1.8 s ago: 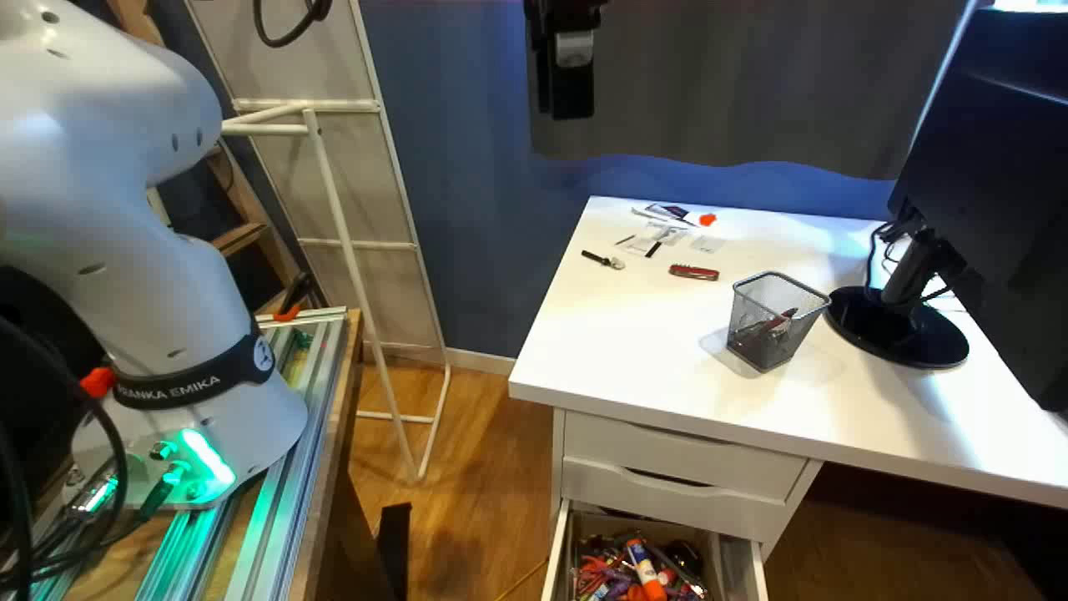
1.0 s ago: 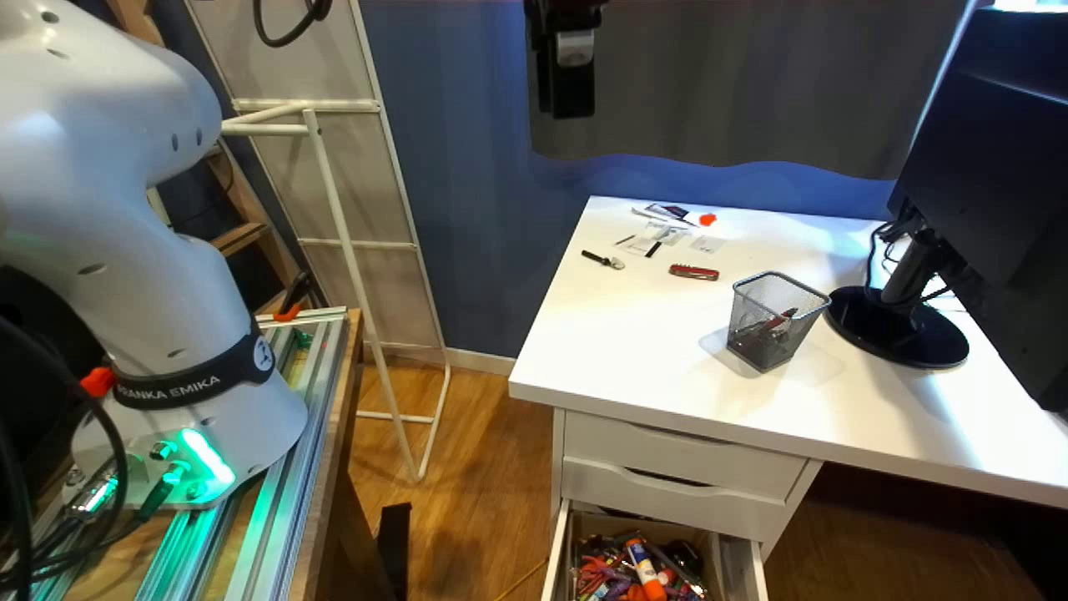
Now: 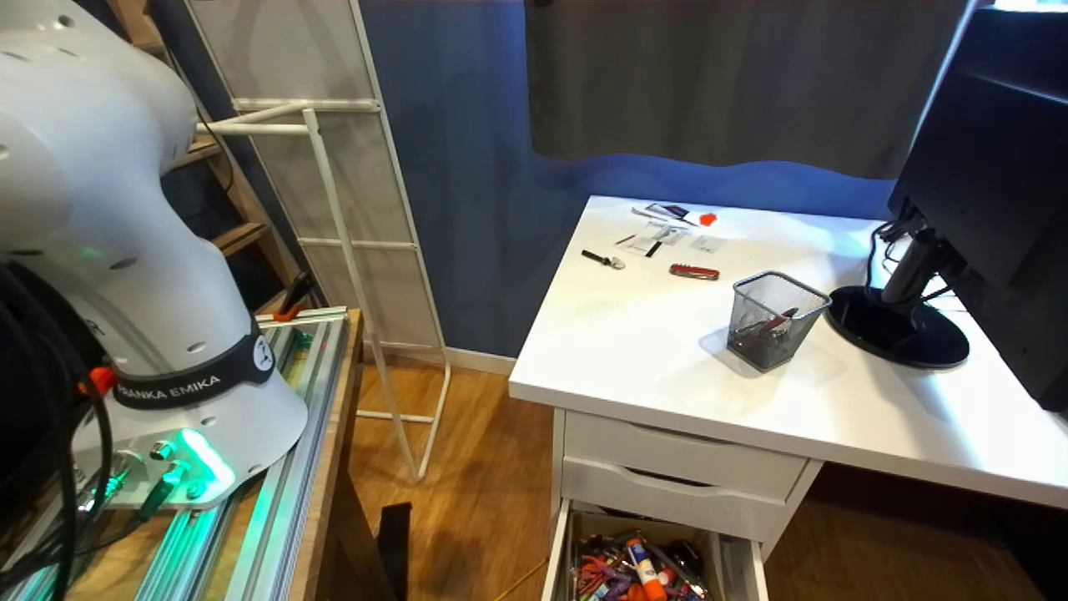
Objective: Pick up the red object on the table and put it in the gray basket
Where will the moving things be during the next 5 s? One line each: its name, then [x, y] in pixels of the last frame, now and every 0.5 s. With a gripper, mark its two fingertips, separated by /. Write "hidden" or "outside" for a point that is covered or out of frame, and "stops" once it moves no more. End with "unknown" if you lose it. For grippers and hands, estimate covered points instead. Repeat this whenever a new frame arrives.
gripper: outside/[551, 4] [593, 22]/[571, 29] [594, 27]/[573, 32] [613, 105]/[603, 97] [634, 169]/[634, 150] [649, 213]/[655, 194] [655, 222]/[661, 203] [670, 243]/[676, 223] [685, 266]/[690, 246] [697, 274]/[699, 264] [699, 281]/[702, 268]

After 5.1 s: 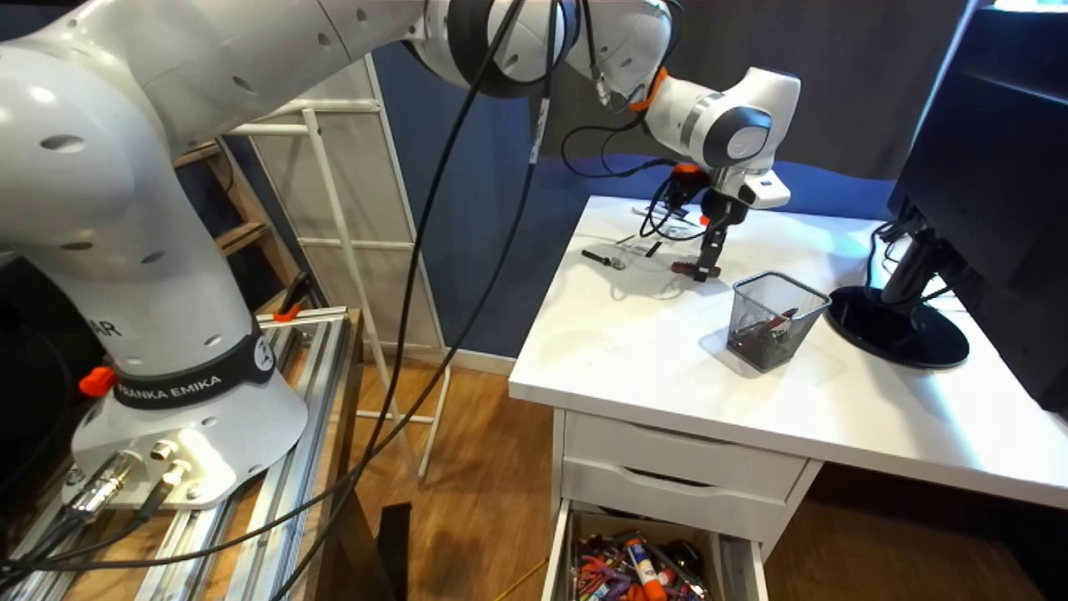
red pocket knife: [696, 270] [705, 264] [745, 252] [766, 249] [768, 261] [770, 273] [775, 284] [768, 292] [763, 302] [772, 301] [779, 318]
gray mesh basket: [774, 321] [774, 321] [774, 321] [774, 321] [774, 321] [774, 321] [774, 321] [774, 321] [773, 322] [784, 318] [797, 320]
gripper: [700, 280]/[703, 268] [705, 270]/[706, 265] [751, 261]/[755, 256] [770, 254]/[777, 248] [766, 264]/[778, 259] [767, 280]/[781, 278] [771, 290]/[788, 289] [763, 296]/[779, 295] [752, 306]/[784, 306] [757, 302]/[812, 297] [776, 292]/[821, 280]

